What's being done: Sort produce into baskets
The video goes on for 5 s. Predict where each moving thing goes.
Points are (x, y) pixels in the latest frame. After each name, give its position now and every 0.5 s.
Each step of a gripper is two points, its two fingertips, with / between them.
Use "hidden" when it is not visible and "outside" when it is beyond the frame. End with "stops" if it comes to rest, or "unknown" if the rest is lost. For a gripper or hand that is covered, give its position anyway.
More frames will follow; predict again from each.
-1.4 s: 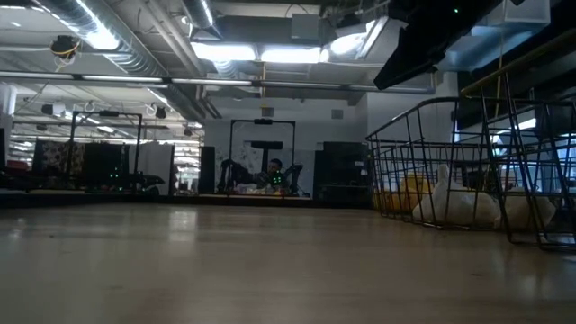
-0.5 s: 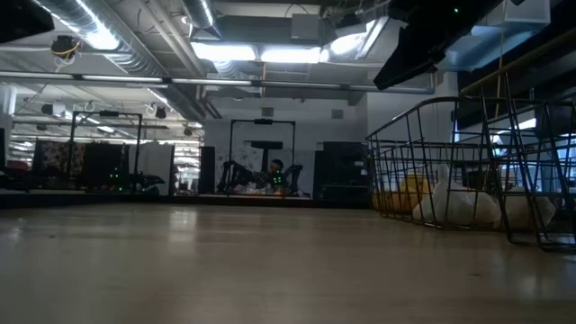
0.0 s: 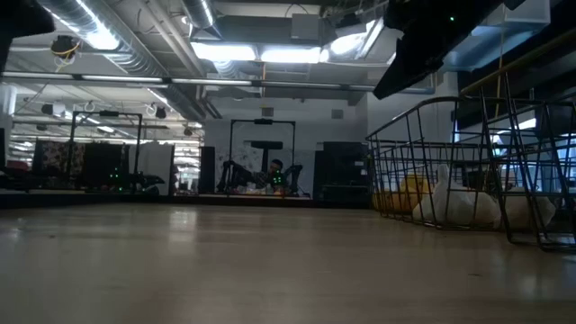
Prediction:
tan potato: hidden hidden hidden hidden hidden hidden (89, 125) (203, 50) (234, 33) (266, 17) (272, 15)
robot's left gripper: outside outside outside outside outside outside (102, 136)/(97, 132) (228, 31)/(235, 13) (261, 24)/(272, 6) (271, 17)/outside (271, 16)/outside
robot's right gripper: (375, 94)/(378, 98) (375, 95)/(378, 98) (374, 94)/(377, 97) (373, 93)/(377, 97) (374, 93)/(377, 97) (374, 93)/(377, 97) (371, 77)/(372, 88) (325, 52)/(324, 72) (279, 20)/(275, 48) (272, 4)/(269, 35) (272, 14)/(270, 33)

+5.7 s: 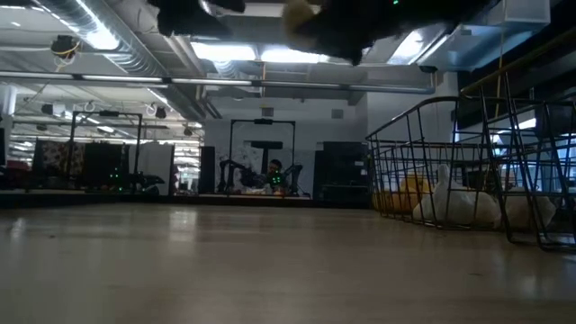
tan potato: (301, 24) (388, 67) (420, 108) (437, 138) (443, 160) (448, 174) stops
robot's left gripper: (234, 33)/(245, 9) (228, 62)/(240, 42) (229, 66)/(241, 47) (230, 72)/(242, 55) (232, 70)/(245, 52) (232, 70)/(245, 52) (242, 59)/(258, 35) (240, 31)/(247, 4) (109, 86)/(99, 59) outside outside
robot's right gripper: (294, 36)/(298, 49) (384, 76)/(392, 78) (426, 122)/(437, 121) (437, 158)/(449, 158) (443, 178)/(455, 178) (444, 180)/(460, 178) (426, 126)/(441, 128) (413, 72)/(420, 81) (412, 68)/(417, 76) stops

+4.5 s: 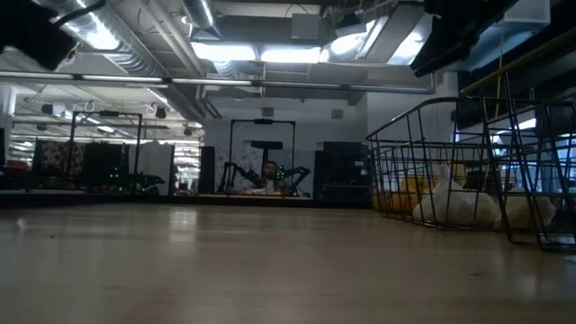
yellow lemon: hidden hidden hidden hidden hidden (1, 140) (90, 116) (205, 72) (270, 33) (288, 18) (308, 25)
robot's left gripper: outside outside outside outside outside outside (94, 111)/(86, 99) (217, 75)/(215, 67) (267, 24)/(270, 12) (287, 15)/(291, 2) (288, 12)/outside
robot's right gripper: (412, 68)/(417, 76) (412, 68)/(417, 76) (412, 68)/(417, 76) (412, 68)/(417, 76) (412, 68)/(417, 76) (411, 65)/(415, 75) (391, 54)/(390, 72) (363, 43)/(358, 65) (331, 29)/(323, 54) (286, 3)/(281, 33) (285, 13)/(282, 28)

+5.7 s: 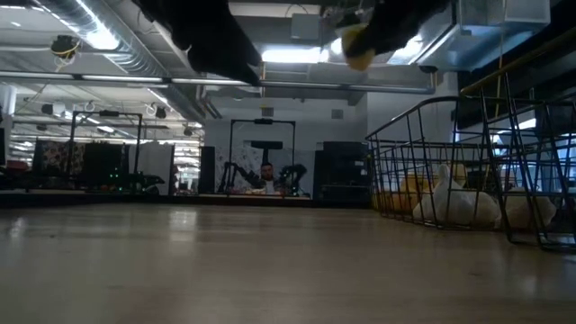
yellow lemon: (358, 48) (409, 56) (417, 90) (414, 131) (413, 161) (415, 171) stops
robot's left gripper: (257, 80)/(259, 63) (258, 84)/(261, 67) (258, 83)/(261, 67) (258, 84)/(261, 68) (258, 84)/(261, 68) (258, 84)/(261, 68) (259, 83)/(261, 68) (266, 76)/(269, 63) (201, 46)/(192, 14) outside outside
robot's right gripper: (346, 55)/(349, 60) (400, 64)/(407, 65) (410, 99)/(419, 99) (407, 144)/(417, 144) (412, 169)/(422, 169) (411, 176)/(422, 175) (411, 175)/(423, 173) (403, 110)/(414, 117) (393, 40)/(394, 54) (393, 52)/(392, 64) (389, 53)/(386, 63)

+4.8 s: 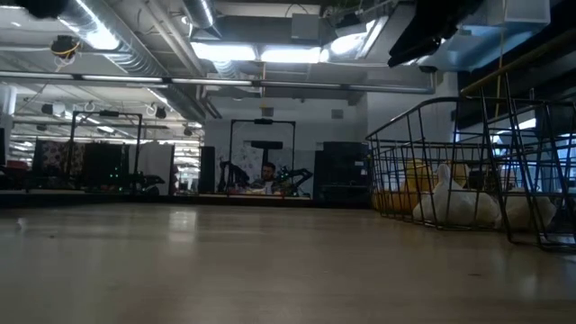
robot's right gripper: (392, 56)/(390, 67) (389, 52)/(386, 62) (391, 47)/(385, 59) (387, 44)/(381, 55) (387, 44)/(381, 55) (387, 44)/(381, 55) (387, 43)/(381, 54) (385, 42)/(380, 53) (384, 45)/(379, 56) stops

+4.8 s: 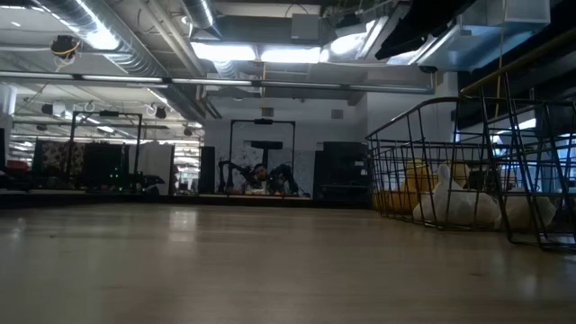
white garlic bulb: hidden hidden hidden (18, 61) (130, 30) (195, 16) (259, 2) (280, 0) (280, 0) (339, 31) (399, 62)
robot's left gripper: outside outside outside outside (157, 25)/(155, 21) outside outside outside outside outside (247, 28)/(249, 19)
robot's right gripper: (383, 48)/(378, 58) (383, 48)/(378, 58) (383, 48)/(378, 58) (382, 47)/(378, 59) (375, 40)/(373, 56) (346, 6)/(336, 34) outside/(289, 21) outside outside/(266, 3) (303, 21)/(300, 33) (398, 76)/(391, 83)

